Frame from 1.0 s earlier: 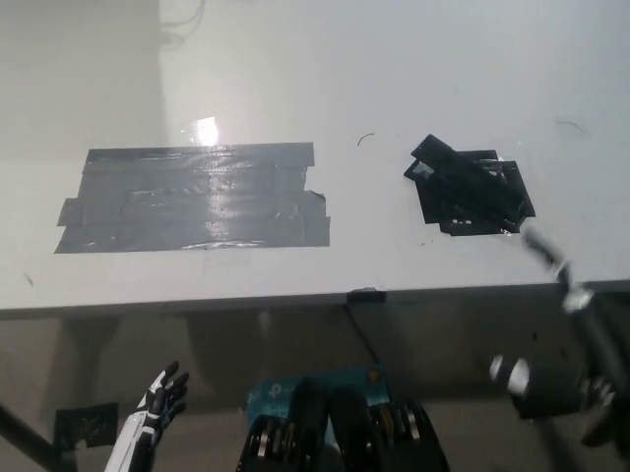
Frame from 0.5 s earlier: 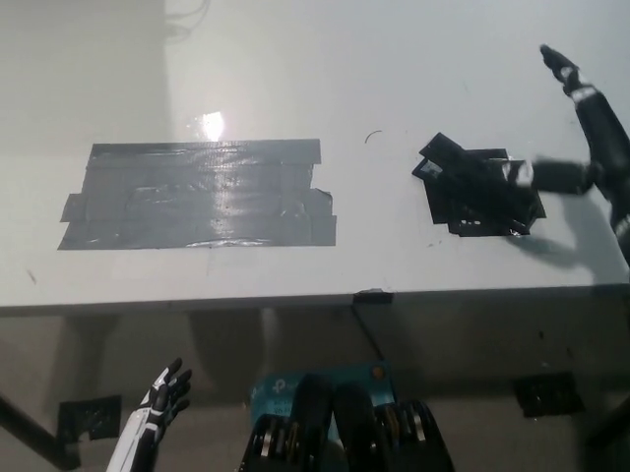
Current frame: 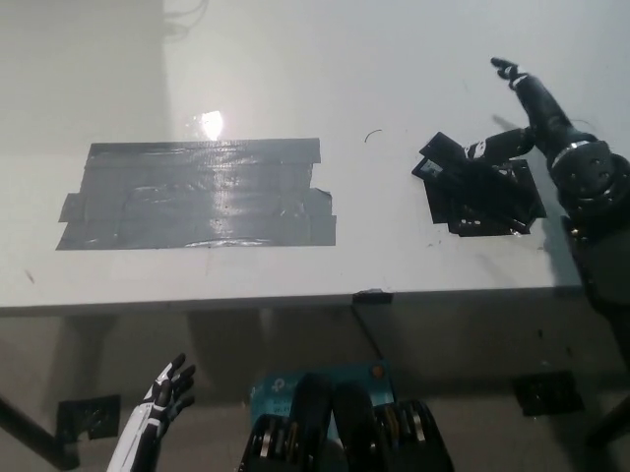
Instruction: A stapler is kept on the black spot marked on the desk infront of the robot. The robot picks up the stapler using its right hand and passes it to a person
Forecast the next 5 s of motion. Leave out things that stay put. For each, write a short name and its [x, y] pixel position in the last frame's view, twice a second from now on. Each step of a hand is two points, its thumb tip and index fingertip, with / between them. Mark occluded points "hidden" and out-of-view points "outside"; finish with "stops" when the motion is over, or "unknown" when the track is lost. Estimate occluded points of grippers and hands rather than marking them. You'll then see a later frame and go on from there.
black stapler: [472, 183] [472, 183] [472, 183] [472, 183] [472, 183] [471, 183] [465, 178] [474, 163] [472, 153] [433, 102] [368, 46]
left robot hand: [166, 382]/[183, 355] [167, 379]/[184, 353] [169, 377]/[186, 350] [171, 374]/[188, 347] [173, 369]/[190, 343] [173, 365]/[194, 341] [174, 361]/[197, 339] [175, 355]/[203, 337] [177, 354]/[206, 339] [178, 352]/[210, 339] [178, 349]/[213, 338]
right robot hand: [456, 155]/[492, 61] [449, 169]/[482, 80] [442, 175]/[473, 88] [436, 180]/[464, 94] [436, 187]/[457, 115] [438, 188]/[448, 144] [433, 181]/[448, 143] [439, 150]/[472, 124] [439, 121]/[476, 108] [406, 66]/[441, 62] [346, 11]/[377, 10]

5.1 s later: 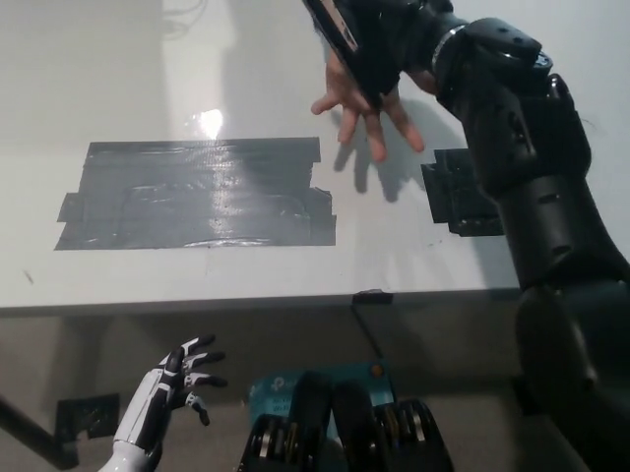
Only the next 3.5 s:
black stapler: [354, 34] [340, 32] [349, 67] hidden hidden hidden hidden hidden
left robot hand: [178, 348]/[214, 337] [184, 349]/[222, 344] [186, 350]/[227, 352] [186, 347]/[227, 349] [186, 351]/[220, 345] [185, 369]/[214, 358] [190, 398]/[214, 385] [198, 412]/[214, 391]
right robot hand: [335, 0]/[364, 0] [303, 8]/[330, 0] [341, 72]/[371, 0] [366, 36]/[404, 0] [388, 103]/[425, 35] [420, 301]/[441, 173] [434, 463]/[463, 340] [434, 470]/[475, 360]
human hand: [441, 92]/[420, 149] [433, 61]/[419, 124] [418, 59]/[404, 137] outside outside outside outside outside

